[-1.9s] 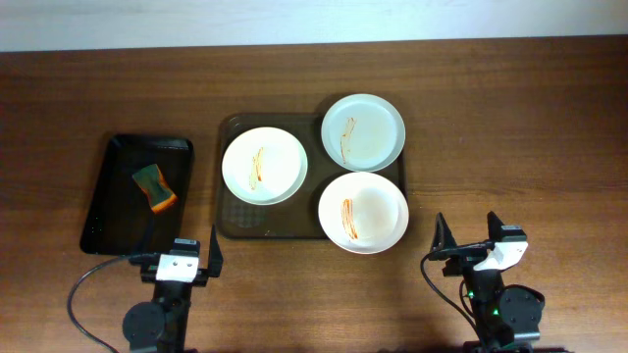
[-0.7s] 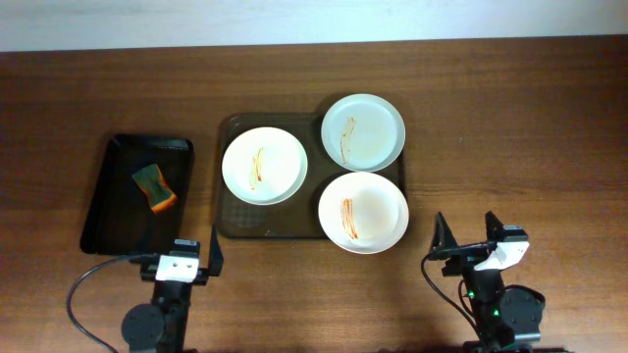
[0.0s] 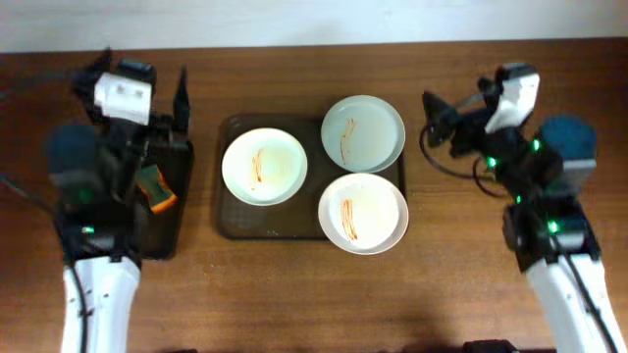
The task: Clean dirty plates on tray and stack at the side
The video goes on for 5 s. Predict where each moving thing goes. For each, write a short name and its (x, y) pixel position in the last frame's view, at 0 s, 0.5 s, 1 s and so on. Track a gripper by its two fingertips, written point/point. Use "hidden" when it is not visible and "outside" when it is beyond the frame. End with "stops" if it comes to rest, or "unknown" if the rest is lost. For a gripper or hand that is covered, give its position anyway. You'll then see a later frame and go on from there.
green and orange sponge: (154, 188) (154, 188) (154, 188) (154, 188) (160, 182) (191, 153) (248, 177) (248, 175) (275, 185) (243, 154) (231, 141)
cream white plate: (264, 166) (264, 166) (264, 166) (265, 168) (265, 174) (263, 181) (268, 182) (265, 171) (267, 180) (262, 183) (265, 189)
robot's left gripper: (114, 62)/(183, 80) (139, 133)/(199, 147) (121, 164)/(171, 150) (105, 187)/(153, 164) (143, 186)/(156, 178) (167, 149)/(167, 149) (255, 167)/(255, 167) (249, 170)/(249, 170) (285, 161)/(285, 161) (232, 165)/(232, 165) (230, 127)/(230, 127)
robot's right gripper: (430, 101)/(482, 86) (331, 137)/(368, 122) (288, 153)/(311, 148) (301, 158)/(302, 158) (303, 164)/(304, 164) (298, 173)/(298, 173) (304, 169)/(305, 169) (303, 169)/(303, 169) (305, 170)/(305, 170) (300, 175)/(300, 175) (294, 180)/(294, 180)

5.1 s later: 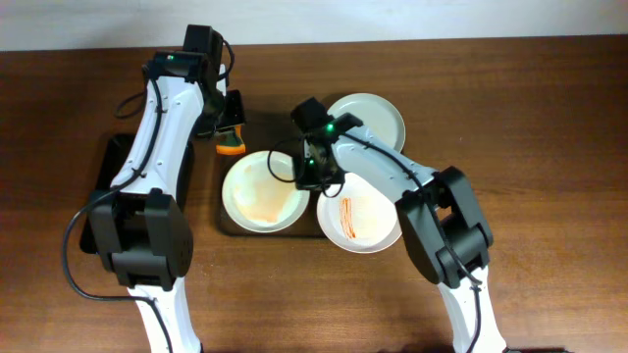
green and orange sponge: (231, 140) (227, 142) (226, 143) (226, 143) (226, 143) (226, 144) (227, 145) (242, 159) (267, 181) (291, 204) (304, 178)
cream white plate: (266, 191) (293, 146) (339, 133) (463, 158) (469, 172) stops
pale pink plate: (361, 212) (361, 212) (361, 212) (361, 212) (361, 212) (346, 208) (307, 199) (291, 193) (290, 190) (289, 187) (287, 195)
robot's left gripper: (230, 127)/(230, 127) (227, 129)/(227, 129) (225, 129)/(225, 129) (225, 130)/(225, 130) (225, 130)/(225, 130) (225, 130)/(225, 130) (225, 130)/(225, 130) (259, 158)/(259, 158) (298, 205)/(298, 205) (293, 195)/(293, 195) (296, 191)/(296, 191)
robot's right gripper: (305, 182)/(306, 182) (350, 130)/(350, 130) (363, 134)/(363, 134) (514, 162)/(515, 162) (431, 177)/(450, 183) (402, 214)/(408, 215) (331, 195)/(338, 196) (325, 191)/(326, 191) stops

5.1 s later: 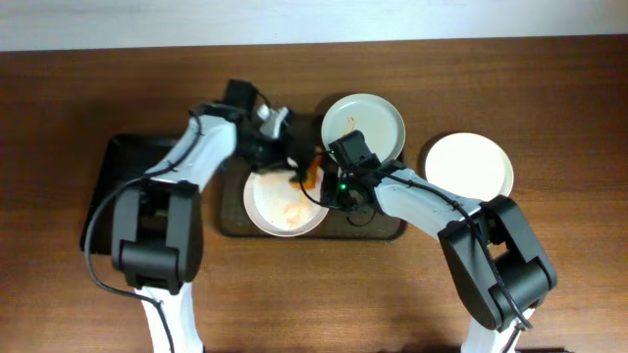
green and orange sponge: (306, 173) (281, 167) (256, 161) (232, 155) (232, 155) (232, 155) (232, 155) (233, 155) (276, 167) (296, 170) (257, 155)
pale pink plate: (286, 196) (303, 186) (320, 176) (337, 167) (467, 171) stops
pale blue plate: (363, 132) (363, 132) (363, 132) (363, 132) (363, 132) (363, 132) (318, 183) (307, 172) (302, 169) (303, 160) (328, 152)
robot's left gripper: (308, 167)/(308, 167) (236, 143)/(236, 143) (235, 143)/(235, 143) (233, 143)/(233, 143) (233, 143)/(233, 143) (233, 143)/(233, 143) (233, 143)/(233, 143) (235, 143)/(235, 143) (282, 165)/(282, 165) (296, 157)/(296, 157) (298, 156)/(298, 156)
robot's right gripper: (326, 194)/(326, 194) (332, 195)/(333, 195) (382, 165)/(382, 165) (385, 160)/(385, 160) (492, 181)/(507, 194) (380, 158)/(389, 162) (332, 158)/(355, 152) (346, 173)/(346, 173) (339, 167)/(340, 167) stops

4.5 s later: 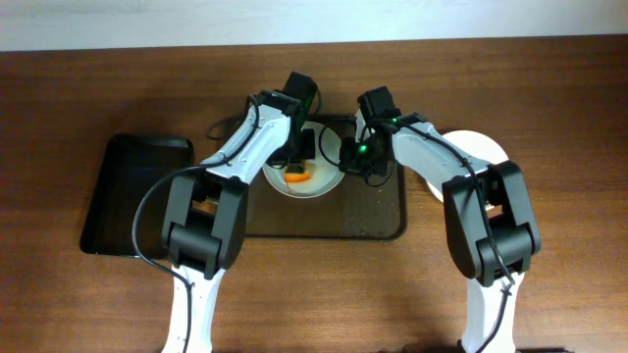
green and orange sponge: (296, 170) (257, 155) (218, 140) (179, 126) (193, 122) (225, 135) (282, 174) (292, 167) (281, 155) (215, 125) (188, 126)
pale blue plate: (303, 160) (328, 152) (352, 143) (377, 135) (355, 167) (333, 183) (312, 173) (310, 166) (307, 170) (311, 172) (330, 161)
robot's left gripper: (296, 157)/(296, 157) (298, 156)/(298, 156) (304, 166)/(304, 166) (182, 115)/(182, 115) (178, 114)/(178, 114) (220, 116)/(220, 116) (297, 170)/(297, 170) (283, 154)/(283, 154) (284, 159)/(284, 159) (209, 108)/(209, 108) (189, 114)/(189, 114)
robot's right gripper: (340, 165)/(340, 165) (341, 169)/(341, 169) (340, 176)/(341, 176) (418, 131)/(418, 131) (369, 167)/(389, 172) (361, 179)/(370, 179) (345, 176)/(345, 176) (344, 177)/(344, 177) (345, 177)/(345, 177) (337, 189)/(338, 189) (368, 149)/(368, 149)

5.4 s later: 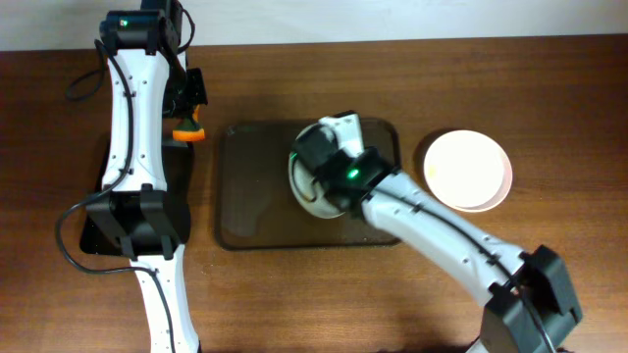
green and orange sponge: (188, 126) (188, 126) (142, 151) (145, 171) (147, 191) stops
pale blue plate: (322, 170) (458, 158) (469, 172) stops
robot's left gripper: (189, 114)/(189, 114) (189, 114)/(189, 114) (142, 143)/(142, 143) (118, 152)/(165, 132) (143, 102)/(197, 86) (144, 102)/(198, 86) (144, 102)/(198, 86) (139, 87)/(193, 72) (135, 210)/(190, 200) (148, 227)/(200, 220) (148, 227)/(200, 221)
robot's right gripper: (363, 158)/(363, 158) (496, 172)/(501, 175) (412, 137)/(449, 143) (399, 134)/(436, 138) (480, 93)/(550, 97) (467, 196)/(524, 194) (437, 218)/(485, 213) stops

